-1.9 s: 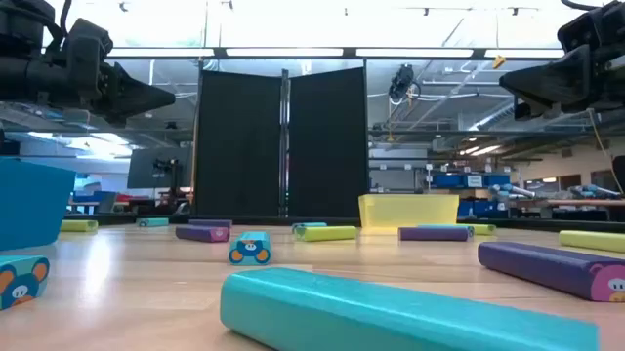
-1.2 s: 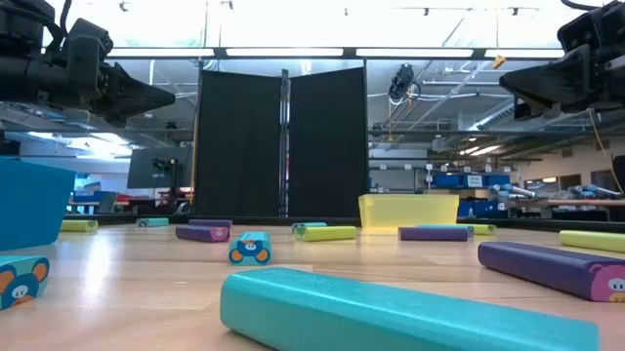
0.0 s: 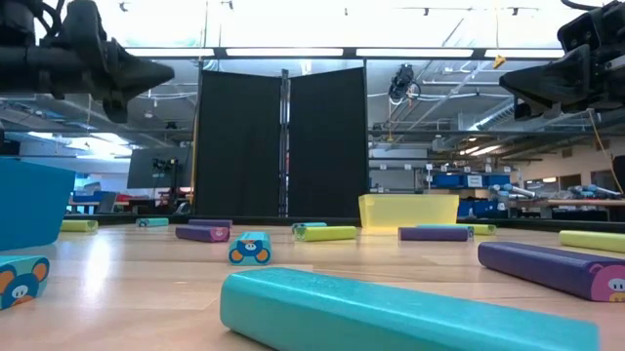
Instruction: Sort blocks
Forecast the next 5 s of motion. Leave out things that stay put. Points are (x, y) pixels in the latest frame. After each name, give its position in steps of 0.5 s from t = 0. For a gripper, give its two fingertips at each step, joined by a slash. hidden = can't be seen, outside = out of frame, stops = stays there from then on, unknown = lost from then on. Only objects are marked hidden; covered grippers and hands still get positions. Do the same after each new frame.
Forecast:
purple block: (202, 233) (202, 233) (202, 233) (202, 233) (202, 233) (202, 233) (198, 233) (239, 206) (347, 139) (454, 71) hidden
robot's left gripper: (174, 74)/(174, 72) (176, 55)/(175, 52) (217, 103)/(221, 101) (256, 170)/(263, 168) (227, 173)/(205, 174) (215, 213)/(191, 219) (215, 240)/(190, 248) (210, 245)/(197, 248) (261, 207)/(252, 209) (474, 55)/(481, 49) outside
robot's right gripper: (504, 81)/(500, 83) (504, 81)/(499, 83) (501, 13)/(498, 16) (489, 49)/(489, 53) (493, 42)/(493, 46) (493, 43)/(493, 47) (491, 46)/(491, 50) (491, 46)/(491, 50) (491, 46)/(491, 50) (503, 25)/(503, 29) outside

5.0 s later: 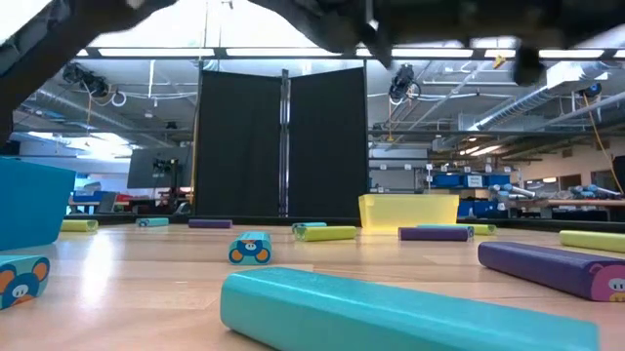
teal block: (445, 230) (445, 230) (445, 230) (445, 230) (445, 230) (445, 230) (445, 230) (445, 230) (445, 230) (408, 199) (309, 127)
robot's left gripper: outside outside outside outside (385, 15)/(392, 5) (264, 29)/(267, 18) (255, 42)/(257, 31) (255, 42)/(257, 30) (255, 44)/(257, 32) (255, 44)/(257, 33) (240, 2)/outside
robot's right gripper: outside outside outside (434, 23)/(435, 27) (429, 96)/(431, 99) (396, 160)/(402, 162) (425, 204)/(436, 203) (426, 232)/(441, 228) (431, 246)/(441, 243) (427, 236)/(433, 235) (294, 118)/(301, 126)

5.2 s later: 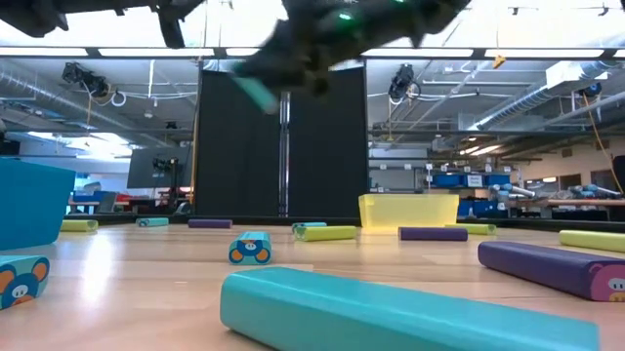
teal block: (252, 87) (70, 69) hidden hidden hidden hidden hidden hidden hidden hidden hidden
robot's left gripper: outside outside outside outside outside (218, 79)/(223, 70) (145, 135)/(142, 139) (120, 170)/(100, 178) (93, 204)/(68, 213) (88, 221)/(64, 230) (73, 228)/(58, 233)
robot's right gripper: (229, 74)/(236, 84) (23, 15)/(43, 33) outside outside (105, 78)/(127, 94) (316, 88)/(326, 97) (359, 63)/(366, 74) (357, 56)/(364, 68) stops

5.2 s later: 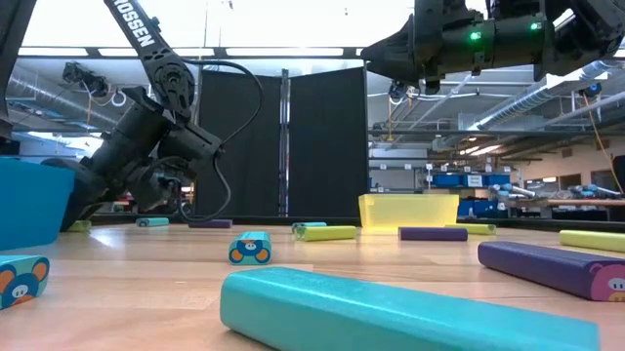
yellow-green block: (69, 226) (151, 199) (292, 158) (379, 154) (393, 200) (394, 225) stops
purple block: (433, 234) (433, 234) (433, 234) (433, 234) (433, 234) (433, 234) (433, 234) (433, 234) (433, 234) (447, 167) (602, 44)
robot's left gripper: (70, 229)/(60, 232) (116, 212)/(109, 215) (316, 132)/(321, 131) (382, 150)/(389, 148) (378, 156)/(396, 152) (342, 82)/(355, 73) (270, 35)/(278, 19) (254, 12)/outside (252, 2)/outside outside (262, 32)/(262, 10)
robot's right gripper: (358, 57)/(364, 69) (358, 54)/(364, 66) outside outside outside outside (426, 147)/(421, 155) (430, 226)/(422, 223) (434, 251)/(430, 248) (430, 207)/(427, 207) outside

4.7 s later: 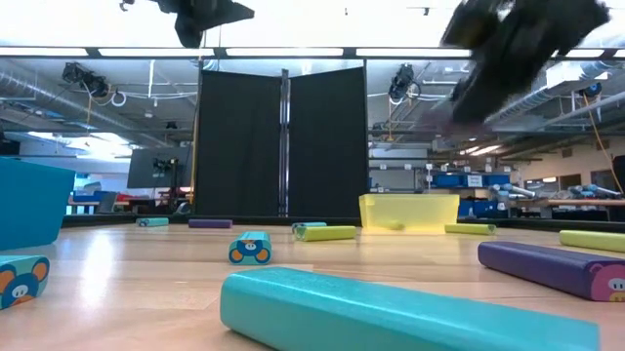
purple block: (456, 123) (602, 44) hidden hidden hidden hidden hidden hidden hidden hidden hidden
robot's left gripper: (256, 16)/outside (261, 33)/(262, 11) (222, 36)/(218, 9) outside outside outside outside outside outside stops
robot's right gripper: (453, 125)/(447, 133) outside outside (527, 5)/(497, 40) outside/(440, 27) outside/(438, 10) outside outside outside outside outside

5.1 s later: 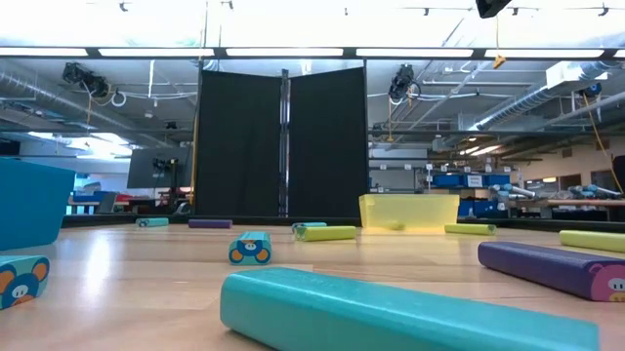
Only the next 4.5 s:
purple block: hidden hidden hidden (176, 106) (372, 95) (521, 44) (589, 47) hidden hidden hidden
robot's left gripper: outside outside outside (88, 127)/(113, 118) (376, 115)/(403, 104) (530, 60)/(559, 37) outside outside outside outside

